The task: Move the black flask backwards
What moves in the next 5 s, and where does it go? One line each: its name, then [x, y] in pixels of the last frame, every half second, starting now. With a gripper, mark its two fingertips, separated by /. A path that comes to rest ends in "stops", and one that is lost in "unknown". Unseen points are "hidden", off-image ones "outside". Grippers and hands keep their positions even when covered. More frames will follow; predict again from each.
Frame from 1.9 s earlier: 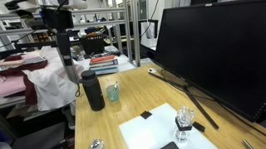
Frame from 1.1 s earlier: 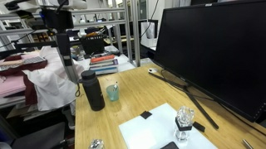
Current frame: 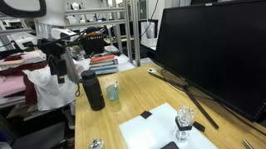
black flask: [93, 91] [93, 91] [93, 91] [93, 91] [93, 91] [93, 91] [93, 91] [93, 91] [93, 91] [94, 88] [97, 84]
black robot gripper: [61, 83]/[62, 75] [71, 85]/[70, 78] [78, 87]/[76, 80] [79, 86]/[77, 80] [81, 87]/[79, 80] [82, 89]/[80, 82] [82, 90]/[81, 84] [82, 89]/[82, 86] [82, 89]/[82, 87] [83, 87]/[83, 85] [86, 84]/[86, 82]

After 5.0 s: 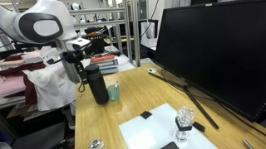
black flask: [97, 84] [105, 77] [108, 79] [121, 78] [135, 79] [144, 81] [148, 82] [149, 82] [148, 83] stops
translucent teal cup: [113, 93] [121, 91] [121, 91] hidden [121, 91] stops
white marker pen: [115, 89] [121, 88] [122, 88] hidden [122, 88] stops
black robot gripper: [86, 84]/[86, 82] [94, 77]/[94, 75] [96, 77]/[95, 74] [110, 74]/[110, 72] [126, 74]/[126, 72] [135, 77]/[135, 74] [140, 77]/[138, 74] [142, 76]/[139, 70] [142, 63]/[138, 57] [126, 50]/[123, 46] [127, 51]/[124, 47]

